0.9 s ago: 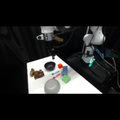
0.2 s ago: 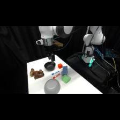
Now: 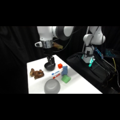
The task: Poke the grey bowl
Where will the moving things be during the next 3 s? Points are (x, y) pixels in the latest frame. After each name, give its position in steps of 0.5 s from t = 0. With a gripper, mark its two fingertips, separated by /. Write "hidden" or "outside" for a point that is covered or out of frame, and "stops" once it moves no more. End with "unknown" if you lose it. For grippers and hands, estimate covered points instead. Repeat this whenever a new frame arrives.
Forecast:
black robot gripper: (52, 66)/(50, 63) (48, 68)/(47, 68) (49, 75)/(48, 74) (51, 80)/(50, 79) (52, 82)/(51, 82) (52, 82)/(52, 82) (52, 78)/(51, 77)

